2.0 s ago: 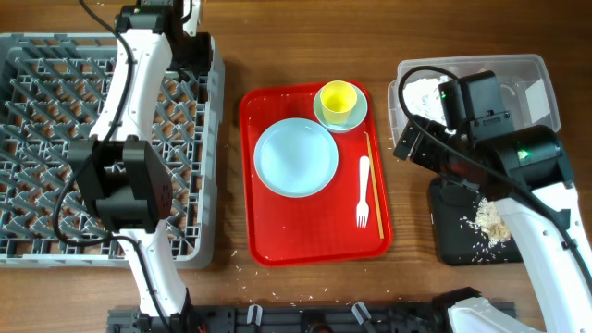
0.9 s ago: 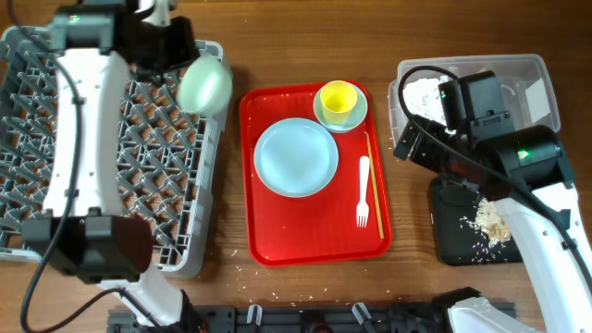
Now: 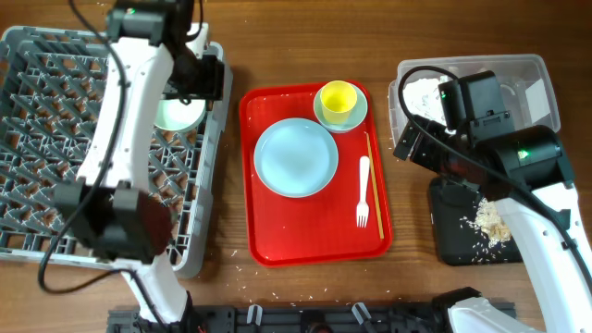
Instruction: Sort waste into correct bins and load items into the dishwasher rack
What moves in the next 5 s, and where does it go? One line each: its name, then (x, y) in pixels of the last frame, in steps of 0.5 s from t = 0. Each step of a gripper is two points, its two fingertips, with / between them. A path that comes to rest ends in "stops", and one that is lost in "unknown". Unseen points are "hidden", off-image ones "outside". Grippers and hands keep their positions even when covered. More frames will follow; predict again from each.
pale green bowl: (178, 105) (154, 111) (131, 116) (123, 139) (115, 154) (111, 166) (113, 171) (113, 171) (115, 171) (116, 171) (127, 165)
robot's left gripper: (187, 95)/(220, 96) (198, 104)/(208, 104) (161, 82)/(161, 82) (117, 122)/(117, 122) (96, 166)/(87, 137) (99, 128)/(99, 128) (82, 181)/(82, 181) (136, 165)/(158, 145) (190, 158)/(190, 158) (206, 132)/(206, 131) (210, 108)/(210, 108)

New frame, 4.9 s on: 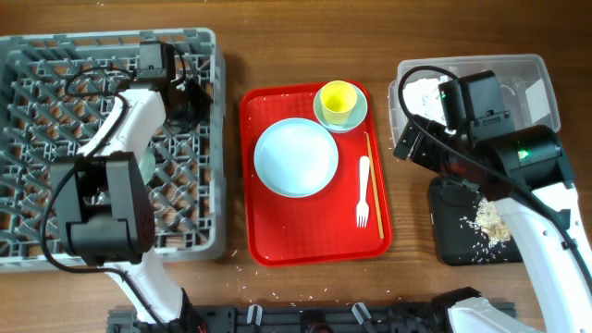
light blue plate: (296, 157) (296, 157) (296, 157) (296, 157) (295, 152) (272, 136) (237, 115) (211, 100) stops
robot's left gripper: (209, 111)/(210, 111) (214, 122)/(214, 122) (238, 113)/(255, 97) (313, 173)/(336, 180) (323, 180)/(323, 180) (245, 70)/(245, 70) (195, 82)/(213, 66) (278, 91)/(311, 98) (330, 115)/(348, 131) (340, 83)/(359, 104) (338, 121)/(338, 121)

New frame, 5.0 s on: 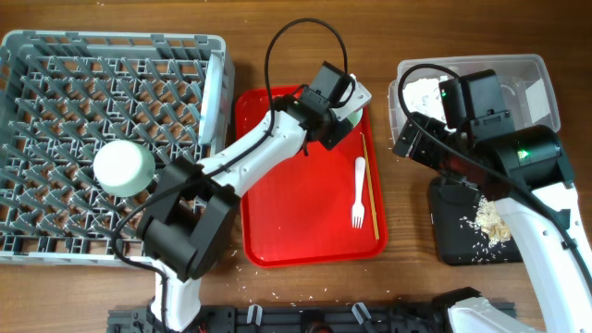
yellow cup: hidden (268, 46) (178, 59) (154, 77) (152, 94) (148, 107) (146, 112) hidden (138, 115) stops
small light blue bowl: (336, 109) (336, 109) (336, 109) (336, 109) (336, 109) (336, 109) (336, 109) (336, 109) (336, 109) (306, 142) (299, 162)
robot's left gripper: (337, 122)/(338, 123) (322, 79)/(322, 80) (133, 54)/(133, 54) (148, 78)/(147, 77) (126, 110)/(124, 101) (158, 72)/(158, 72) (148, 93)/(148, 93) (128, 64)/(139, 59) (331, 99)/(347, 111) (313, 158)/(325, 167) (323, 177)/(323, 177)

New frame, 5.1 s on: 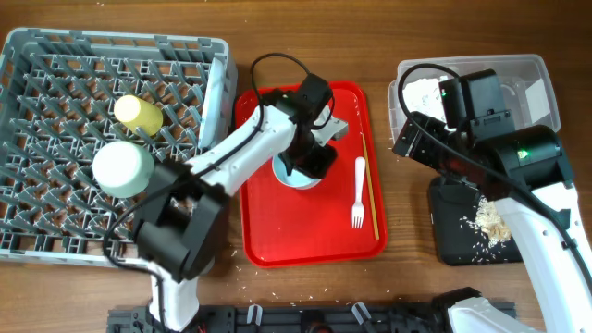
small light blue bowl: (299, 165) (221, 146) (143, 128) (81, 115) (84, 119) stops
robot's left gripper: (324, 175)/(324, 175) (173, 53)/(173, 53) (71, 83)/(71, 83) (46, 128)/(11, 103) (63, 103)/(59, 99) (186, 131)/(199, 125) (140, 178)/(187, 147) (71, 236)/(101, 179) stops
robot's right gripper: (403, 137)/(451, 159) (403, 136)/(451, 159) (402, 136)/(451, 159) (402, 136)/(451, 159) (402, 136)/(451, 159) (402, 136)/(451, 159) (402, 136)/(451, 159) (358, 161)/(404, 167) (346, 175)/(368, 176) (342, 191)/(362, 193) (342, 216)/(359, 218)

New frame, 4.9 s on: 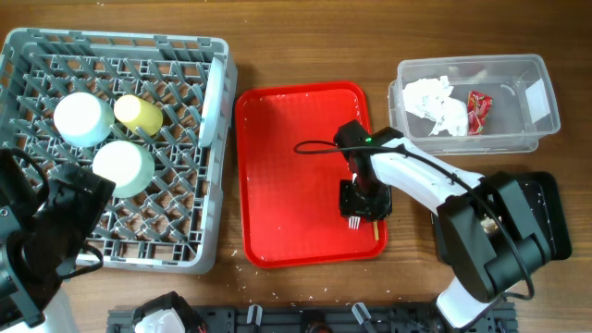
white plastic fork: (356, 193) (352, 195) (333, 190) (242, 180) (194, 204) (194, 216) (193, 228) stops
wooden chopstick: (370, 186) (370, 186) (370, 186) (370, 186) (370, 186) (370, 186) (370, 186) (370, 186) (363, 187) (283, 185) (212, 188)
robot's right gripper: (347, 218)/(365, 221) (343, 215)/(349, 216) (341, 210)/(347, 211) (222, 219)/(228, 218) (185, 227)/(205, 227) (248, 186)/(273, 187) (363, 189)/(383, 190) (360, 196)/(375, 196) (362, 199)/(366, 199) (311, 185)/(312, 185) (177, 205)/(178, 205)

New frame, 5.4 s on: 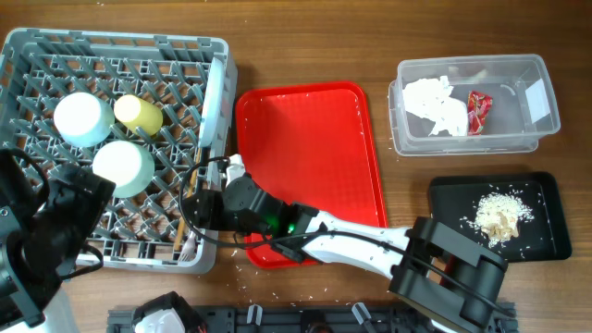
robot's left gripper: (70, 239)/(101, 182) (70, 239)/(101, 182) (70, 239)/(101, 182) (70, 239)/(101, 182) (70, 239)/(101, 182) (70, 239)/(100, 182) (70, 239)/(100, 182) (70, 239)/(100, 182) (115, 198)/(150, 166) (169, 178)/(207, 172) (169, 184)/(208, 178)
robot's right gripper: (181, 205)/(195, 206) (280, 190)/(308, 187) (368, 220)/(416, 219) (378, 165)/(413, 166) (399, 177)/(433, 165) (409, 174)/(452, 167) (420, 171)/(471, 167) stops

